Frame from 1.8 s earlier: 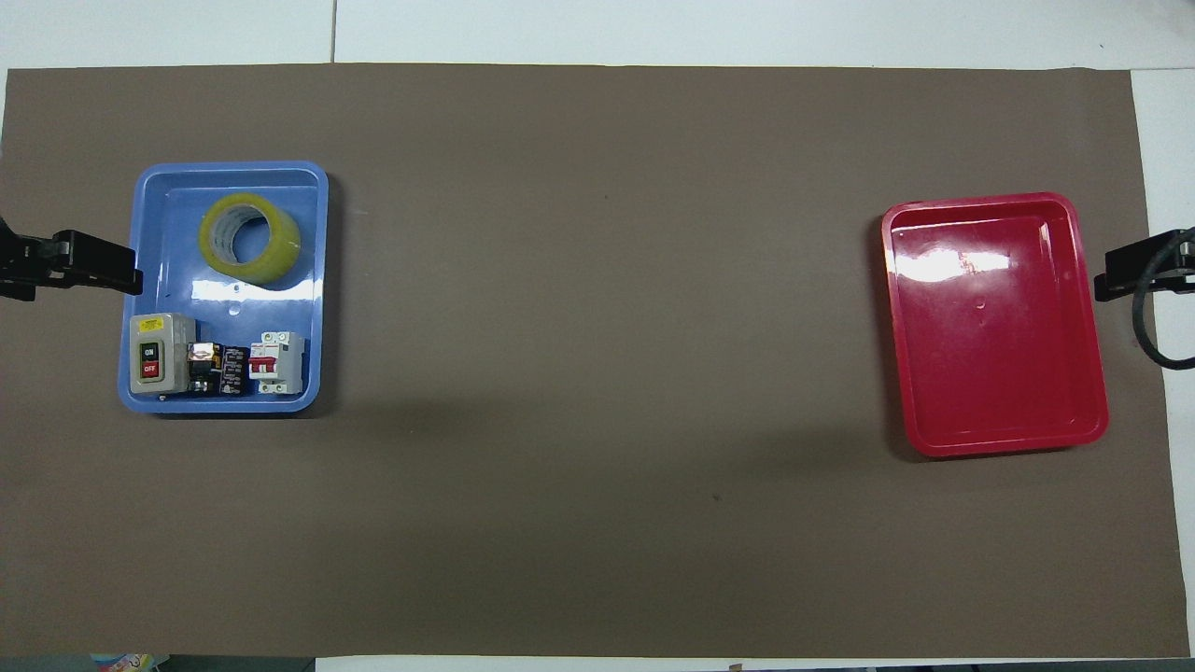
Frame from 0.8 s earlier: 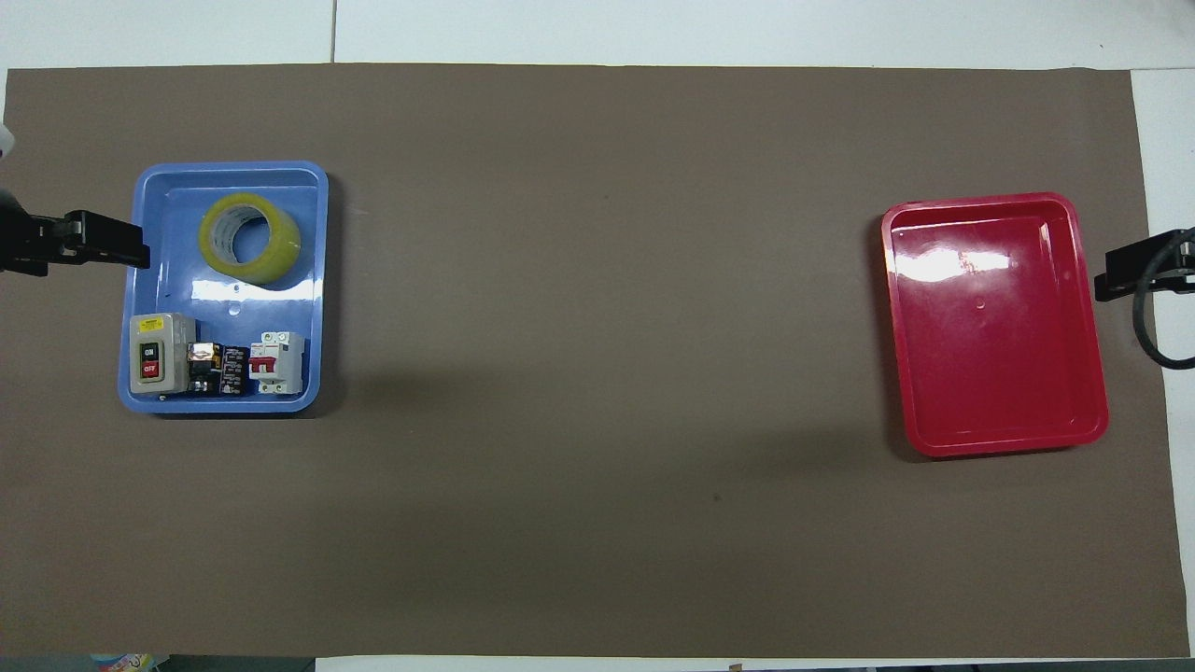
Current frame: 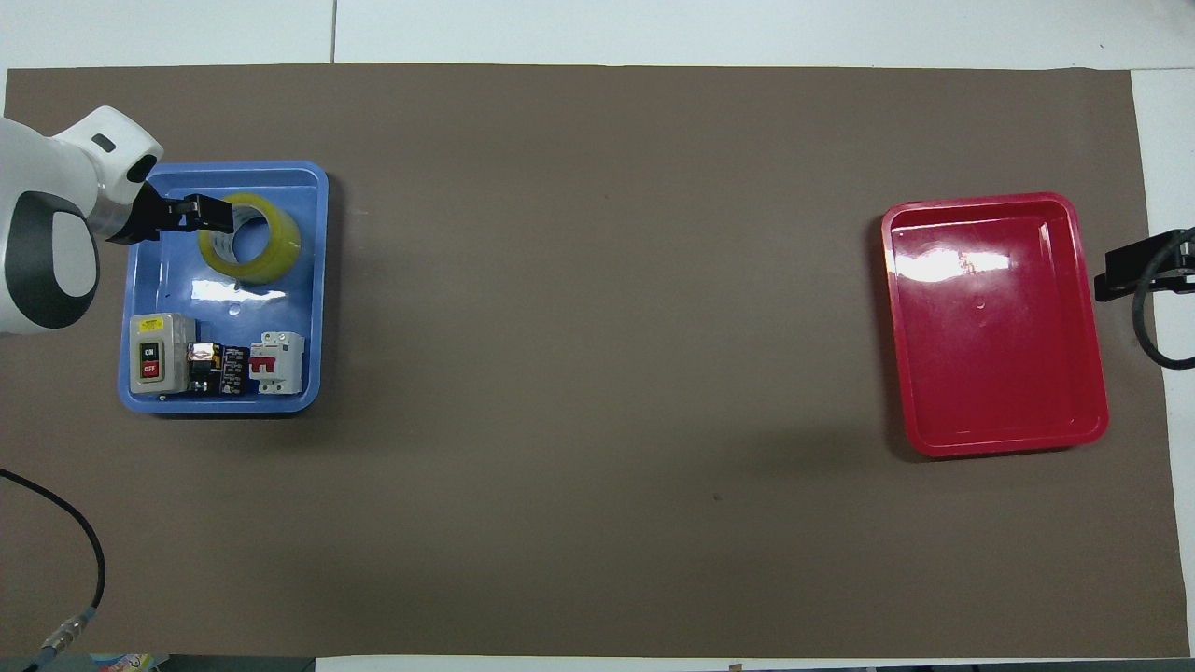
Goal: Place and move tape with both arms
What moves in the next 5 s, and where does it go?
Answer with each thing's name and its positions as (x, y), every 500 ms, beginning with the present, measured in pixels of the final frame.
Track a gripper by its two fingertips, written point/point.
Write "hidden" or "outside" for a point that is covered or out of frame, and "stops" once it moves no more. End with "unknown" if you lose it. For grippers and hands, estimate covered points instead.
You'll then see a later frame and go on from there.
yellow tape roll: (250, 237) (252, 239) (256, 239) (346, 249) (505, 281) (583, 311) (599, 320) stops
robot's left gripper: (224, 222)/(155, 229) (229, 245)/(210, 247) (210, 245)/(194, 247) (318, 252)/(301, 256) (499, 291)/(484, 296) (554, 318)/(540, 323) (574, 325)/(559, 329) (587, 309)/(528, 327) (404, 246)/(324, 263) (245, 249)/(153, 257) (153, 251)/(53, 261)
robot's right gripper: outside/(1106, 287) outside/(1106, 287) outside/(1106, 287) outside/(1106, 287) outside/(1106, 287) outside/(1106, 287) outside/(1106, 287) outside/(1103, 287) (1021, 270)/(919, 273) (723, 271)/(637, 275) (676, 275)/(607, 280)

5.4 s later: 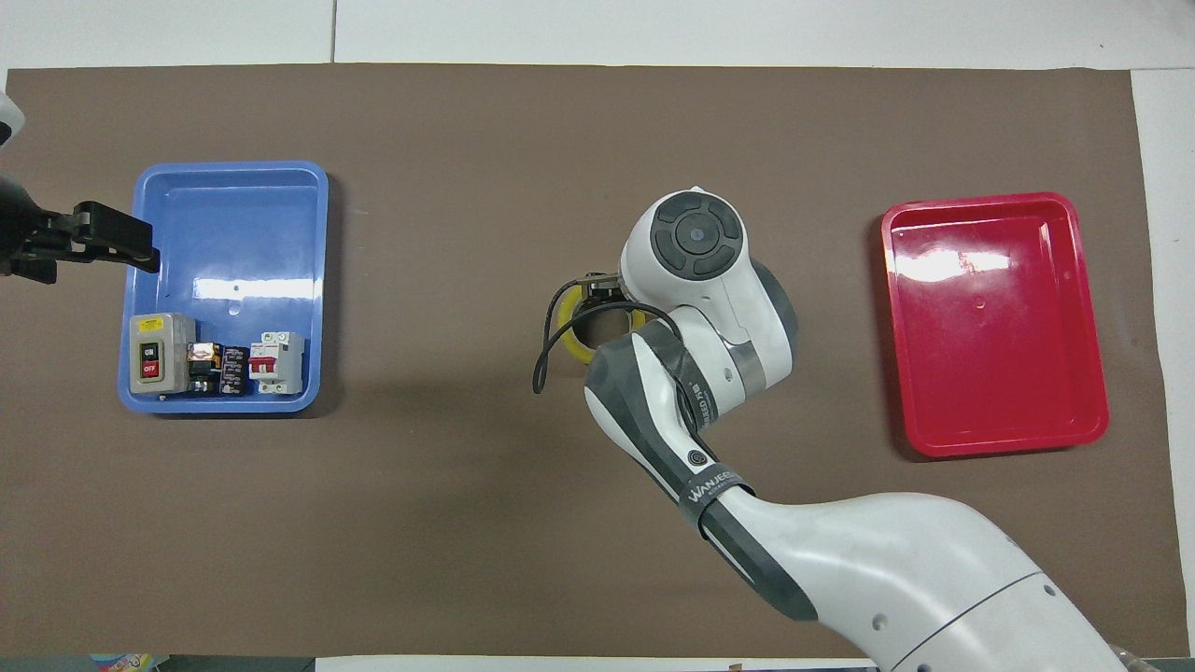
yellow tape roll: (601, 323) (601, 323) (601, 323) (650, 308) (833, 284) (985, 292) (1009, 316) (994, 319) stops
robot's right gripper: (674, 290)/(609, 294) (671, 312)/(619, 314) (659, 322)/(627, 323) (663, 314)/(648, 315) (907, 274)/(890, 276) (1057, 271)/(1040, 275) (1059, 307)/(1043, 310) (1039, 309)/(1024, 312) (1054, 306)/(1009, 316) (1126, 281)/(1050, 300) outside/(1114, 277)

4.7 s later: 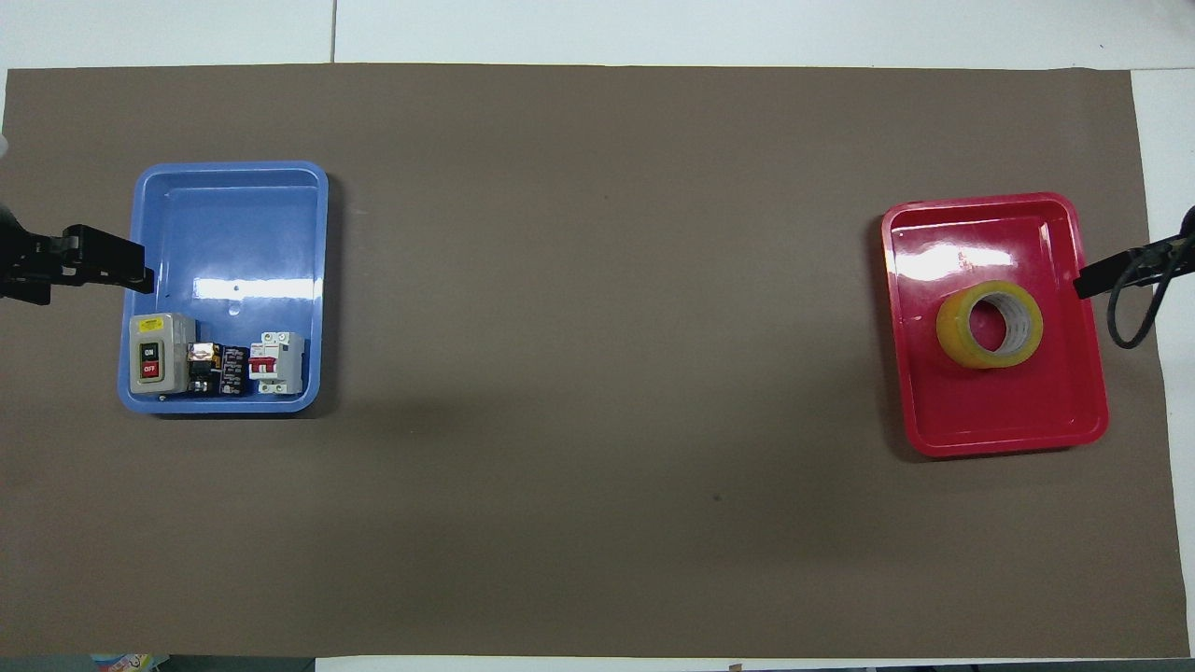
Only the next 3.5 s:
robot's right gripper: (1169, 266)/(1085, 287) outside/(1113, 287) outside/(1124, 296) outside/(1130, 296) outside/(1125, 302) stops

